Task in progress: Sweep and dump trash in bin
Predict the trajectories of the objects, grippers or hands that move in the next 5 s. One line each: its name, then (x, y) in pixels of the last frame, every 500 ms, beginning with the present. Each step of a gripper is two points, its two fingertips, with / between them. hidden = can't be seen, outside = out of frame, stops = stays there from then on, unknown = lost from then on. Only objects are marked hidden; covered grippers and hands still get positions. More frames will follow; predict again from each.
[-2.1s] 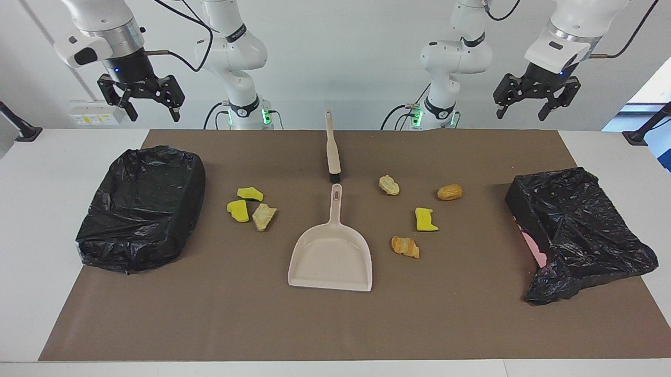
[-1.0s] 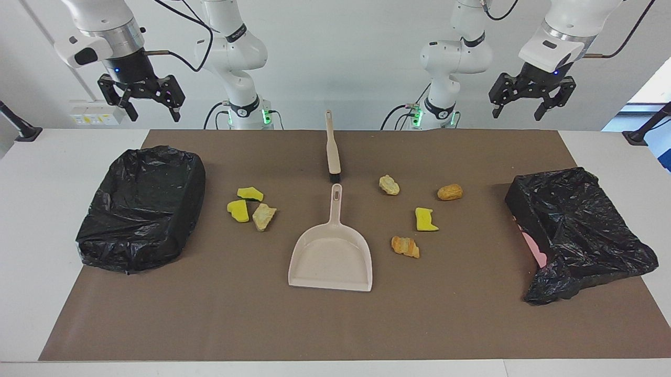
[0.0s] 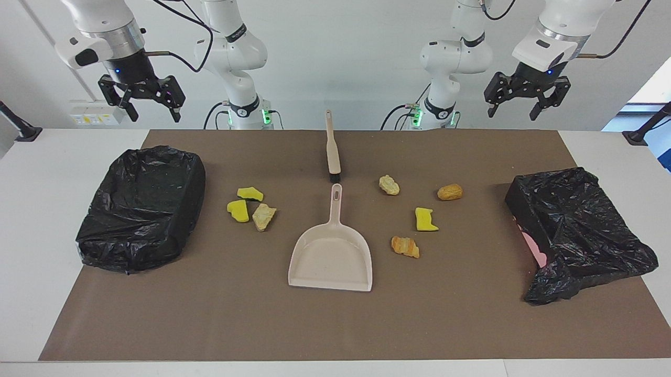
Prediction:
robot's left gripper: (493, 115)/(532, 117) (479, 112)/(517, 117) (443, 115)/(479, 120) (401, 119)/(435, 123) (371, 122)/(402, 125) (350, 120)/(379, 122) (323, 121)/(348, 124) (321, 124)/(345, 126) (317, 128)/(340, 129) (323, 132)/(333, 132) (330, 132)/(336, 132)
robot's right gripper: (137, 119)/(176, 120) (137, 119)/(177, 120) (137, 119)/(176, 120) (137, 119)/(176, 120) (137, 119)/(176, 120) (137, 118)/(176, 119) (148, 121)/(185, 122) (157, 132)/(192, 132) stops

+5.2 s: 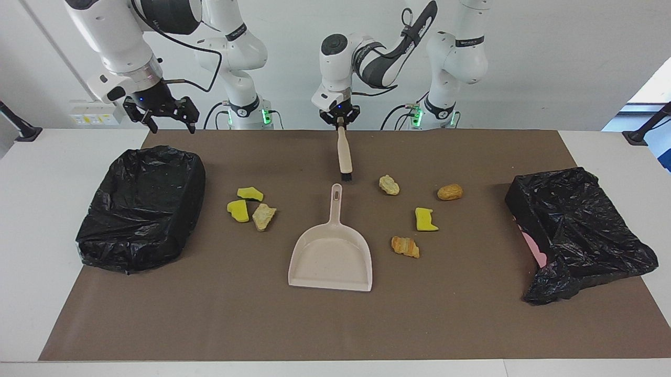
beige hand brush: (344, 151) (356, 155) (369, 159) (394, 170) (419, 182) (440, 172) (463, 161) (460, 163) (449, 167) (437, 177) (434, 185)
beige dustpan: (331, 249) (331, 249) (331, 249) (331, 249) (331, 249) (331, 249) (331, 249) (337, 249) (342, 248) (331, 237) (330, 227)
pale bread chunk: (389, 185) (389, 185) (391, 186) (412, 188) (433, 189) (436, 190) (434, 190) (433, 190) (433, 191) (425, 195) (418, 200)
brown oval bread roll: (450, 192) (450, 192) (450, 192) (453, 192) (456, 192) (460, 192) (461, 192) (460, 193) (457, 195) (443, 205) (434, 212)
L-shaped yellow sponge piece: (426, 220) (426, 220) (426, 220) (427, 221) (428, 223) (431, 226) (433, 228) (433, 228) (433, 228) (431, 230) (427, 234)
robot's left gripper: (336, 129)/(343, 128) (362, 123)/(368, 121) (357, 136)/(364, 135) (377, 150)/(384, 148) (405, 159)/(412, 157) (429, 150)/(436, 147) (441, 141)/(447, 137) (443, 140)/(448, 135) (426, 152)/(432, 148) (416, 162)/(421, 158) (415, 167)/(422, 165)
robot's right gripper: (157, 131)/(192, 131) (160, 131)/(195, 132) (232, 163)/(264, 165) (266, 189)/(296, 193) (303, 202)/(332, 206) (315, 202)/(343, 205) (317, 202)/(345, 204) (325, 204)/(337, 205) (328, 206)/(337, 204) (280, 191)/(289, 185) (274, 203)/(280, 194)

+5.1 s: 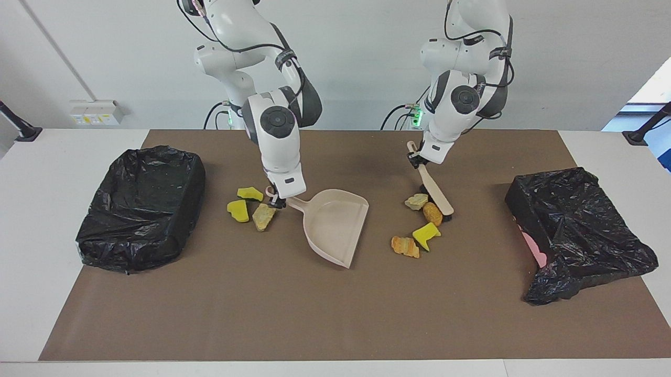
beige hand brush: (433, 186) (425, 185) (416, 183) (386, 177) (371, 191) (411, 211) (447, 229) (447, 231) (398, 211) (373, 200) (383, 193)
beige dustpan: (330, 224) (338, 221) (344, 218) stops
pale bread chunk: (416, 201) (408, 201) (397, 198) (378, 193) (370, 202) (368, 204) (368, 205) (368, 205) (365, 203) (355, 199) (351, 199)
brown oval bread roll: (432, 214) (423, 213) (411, 211) (374, 208) (359, 217) (358, 218) (358, 219) (358, 219) (343, 214) (335, 212) (334, 212)
L-shaped yellow sponge piece: (426, 235) (422, 235) (418, 233) (414, 232) (414, 231) (414, 231) (414, 231) (414, 231) (376, 219) (354, 212) (360, 220)
orange croissant piece: (405, 247) (404, 248) (403, 250) (403, 250) (403, 250) (403, 250) (403, 250) (403, 250) (366, 241) (345, 237) (344, 238)
robot's left gripper: (415, 167)/(422, 165) (413, 167)/(420, 165) (403, 163)/(410, 162) (377, 154)/(384, 154) (359, 165)/(366, 166) (391, 186)/(399, 185) (444, 203)/(453, 204) (448, 208)/(456, 210) (406, 189)/(414, 192) (376, 174)/(383, 177) (387, 168)/(394, 170)
robot's right gripper: (283, 206)/(287, 198) (295, 208)/(298, 199) stops

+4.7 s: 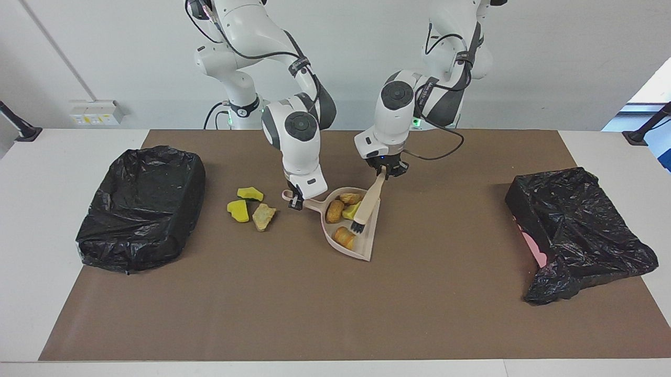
beige hand brush: (370, 199) (386, 187) (380, 166) (361, 146) (351, 141) (347, 145) stops
beige dustpan: (344, 220) (343, 220) (325, 220) (262, 203) (176, 176) (122, 162) (113, 160) (99, 148) (102, 132) (185, 161) (247, 199)
pale bread chunk: (350, 198) (351, 199) (333, 198) (274, 182) (194, 157) (151, 149) (162, 158) stops
brown oval bread roll: (334, 212) (334, 212) (314, 210) (251, 192) (167, 164) (128, 156) (150, 169) (156, 175) stops
L-shaped yellow sponge piece: (352, 212) (360, 221) (343, 221) (281, 205) (194, 180) (148, 174) (161, 186) (164, 198) stops
orange croissant piece: (344, 238) (343, 238) (322, 238) (256, 223) (167, 196) (124, 184) (143, 192) stops
robot's left gripper: (379, 175)/(386, 178) (388, 161)/(396, 162) (374, 141)/(382, 140) (353, 122)/(360, 122) (344, 124)/(350, 124) (340, 129)/(348, 128) (332, 132)/(353, 131) (342, 142)/(369, 143) (380, 141)/(412, 144) (428, 127)/(464, 131) (475, 110)/(513, 113)
robot's right gripper: (299, 208)/(302, 200) (299, 208)/(302, 200) (286, 209)/(290, 201) (210, 192)/(217, 183) (112, 145)/(121, 137) (54, 128)/(63, 121) (50, 134)/(57, 125) (39, 130)/(44, 120) (31, 101)/(39, 92) (126, 117)/(137, 111) (223, 145)/(236, 142)

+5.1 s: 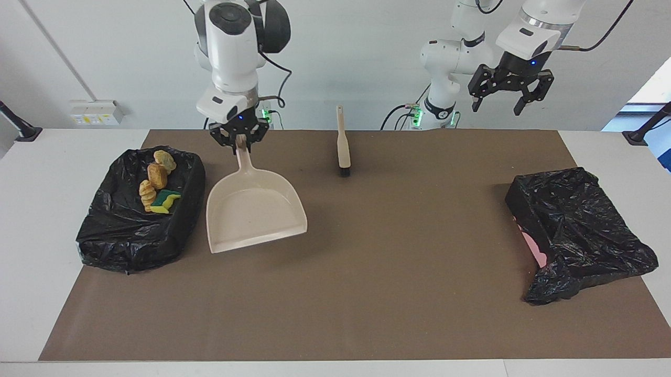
beige dustpan: (254, 203) (307, 237) (338, 251) (359, 256) stops
robot's left gripper: (477, 109)/(515, 112) (503, 110)/(542, 115) (512, 108)/(552, 113) (513, 104)/(553, 109) (512, 104)/(552, 108) (513, 106)/(553, 110) (502, 123)/(543, 129) (431, 164)/(467, 172) (377, 195)/(409, 201) (355, 210)/(386, 213) (344, 219)/(373, 220)
robot's right gripper: (232, 151)/(245, 149) (302, 192)/(313, 192) (346, 204)/(356, 204) (350, 212)/(361, 212) (346, 210)/(362, 210) (330, 167)/(360, 167) (326, 123)/(354, 123) (327, 124)/(351, 124) (331, 125)/(354, 125) (337, 127)/(348, 127) (336, 127)/(342, 127)

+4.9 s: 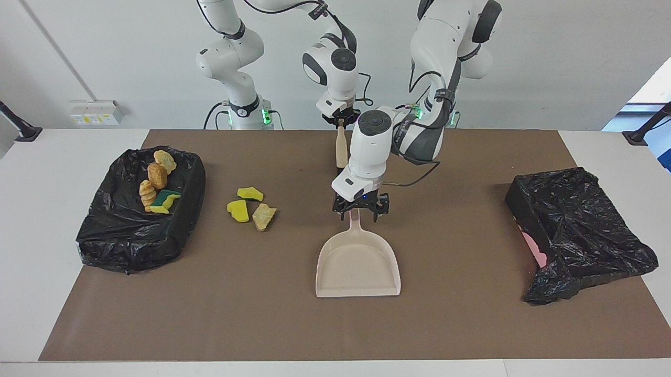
beige hand brush: (342, 145) (320, 145) (284, 154) (248, 172) (228, 191) (262, 193) (286, 187) (300, 179) (278, 170) (290, 171) (313, 168)
beige dustpan: (358, 256) (358, 256) (356, 256) (353, 249) (353, 227) (351, 213) (349, 202) (347, 198) stops
narrow yellow sponge piece: (250, 194) (250, 194) (250, 194) (250, 194) (251, 194) (279, 192) (302, 185) (306, 184) (310, 185) (311, 185) hidden
chunky yellow sponge piece: (238, 210) (238, 210) (238, 210) (238, 210) (239, 210) (271, 206) (299, 204) (333, 208) (339, 210) stops
wedge-shaped pastry piece: (263, 217) (263, 217) (263, 217) (263, 217) (264, 217) (287, 218) (305, 222) (320, 223) (312, 219) stops
robot's left gripper: (344, 219)/(373, 220) (343, 220)/(369, 221) (344, 218)/(360, 219) (353, 216)/(363, 217) (376, 189)/(384, 194) (380, 184)/(386, 191) (380, 180)/(384, 187) stops
robot's right gripper: (337, 128)/(344, 128) (314, 123)/(321, 123) (283, 131)/(290, 131) (242, 146)/(250, 147) (226, 170)/(234, 170) (258, 173)/(265, 172) (281, 168)/(288, 167) (318, 157)/(324, 155) (274, 144)/(281, 142) (277, 151)/(284, 149) (312, 143)/(319, 141)

